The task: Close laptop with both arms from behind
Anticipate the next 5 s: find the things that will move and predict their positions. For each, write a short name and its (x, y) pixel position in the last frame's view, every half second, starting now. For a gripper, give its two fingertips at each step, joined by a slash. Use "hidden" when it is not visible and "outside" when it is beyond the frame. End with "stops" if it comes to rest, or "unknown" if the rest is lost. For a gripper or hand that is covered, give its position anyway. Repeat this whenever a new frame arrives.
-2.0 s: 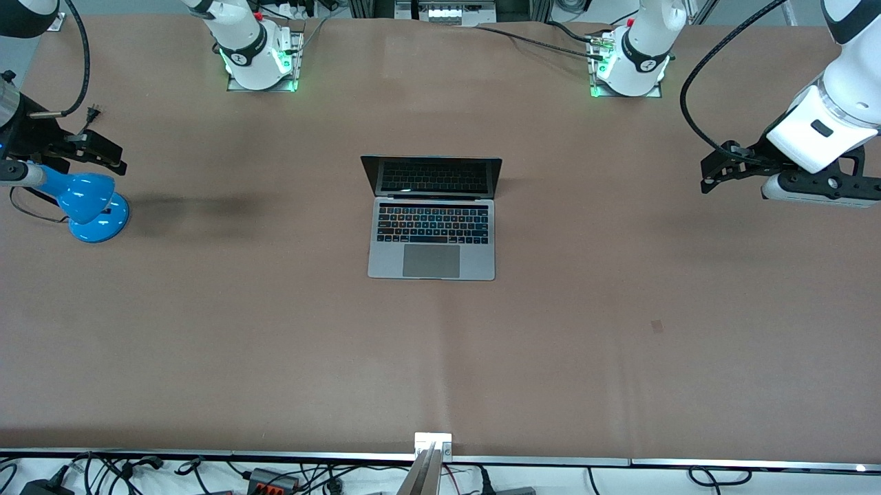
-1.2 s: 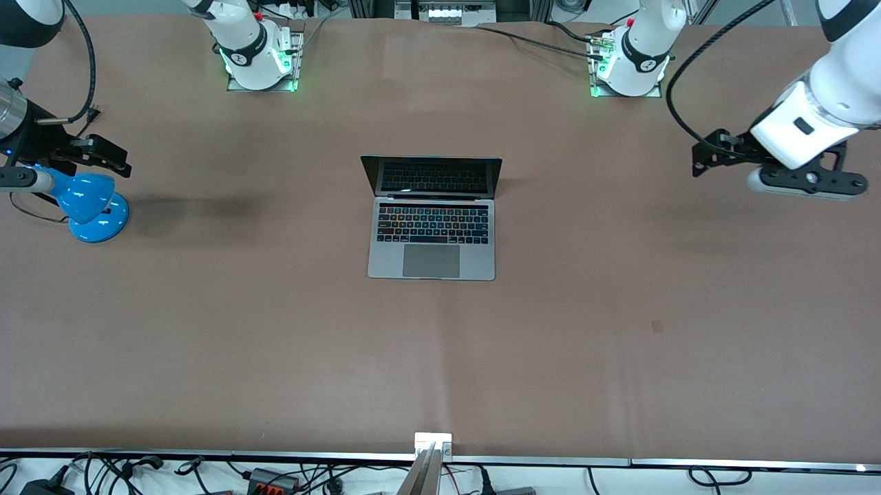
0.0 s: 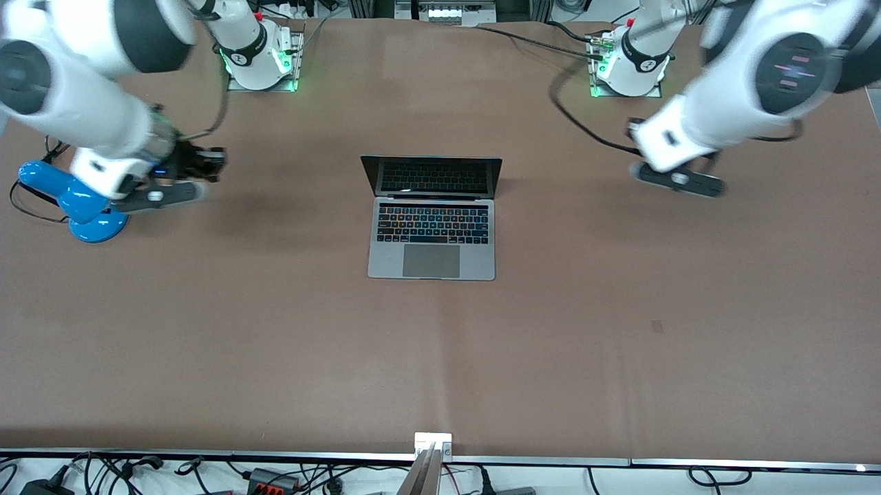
silver laptop: (432, 217) (432, 217) (432, 217) (432, 217) (432, 223) (432, 231) (432, 238) stops
robot's left gripper: (643, 145)/(647, 146) (544, 145)/(545, 146) (495, 147)/(495, 147) (485, 154)/(485, 154) (483, 154)/(483, 154) (477, 179)/(477, 179) (478, 191)/(478, 192) (480, 222)/(480, 222) (478, 238)/(478, 238) (480, 245)/(480, 245) (480, 250)/(480, 250)
robot's right gripper: (214, 177)/(215, 177) (306, 151)/(307, 151) (369, 145)/(369, 145) (378, 149)/(379, 149) (380, 159)/(380, 159) (385, 175)/(385, 174) (387, 196)/(387, 196) (386, 221)/(387, 221) (383, 237)/(384, 237) (384, 248)/(385, 248) (388, 258)/(388, 258)

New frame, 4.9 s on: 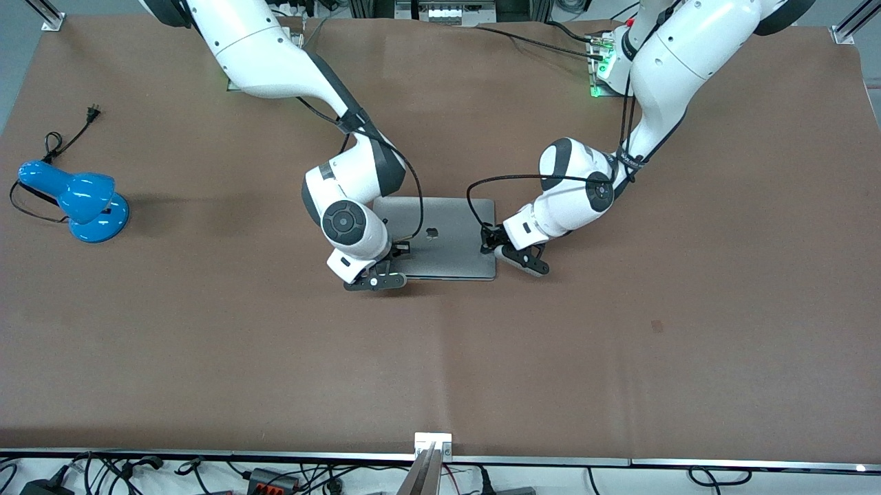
robot's left gripper: (480, 250)/(481, 250) (481, 250)/(481, 250) (481, 250)/(481, 250) (484, 256)/(485, 257) (527, 226)/(530, 228) (603, 210)/(628, 224) (664, 189)/(714, 208) (735, 224)/(792, 227) (734, 193)/(793, 197) (730, 187)/(787, 191) (722, 186)/(779, 192)
robot's right gripper: (387, 256)/(387, 256) (387, 261)/(388, 261) (388, 262)/(388, 262) (388, 263)/(389, 263) (342, 256)/(346, 256) (281, 261)/(320, 262) (172, 262)/(222, 269) (81, 258)/(131, 267) (36, 239)/(87, 243) (43, 206)/(96, 211) (54, 181)/(106, 185)

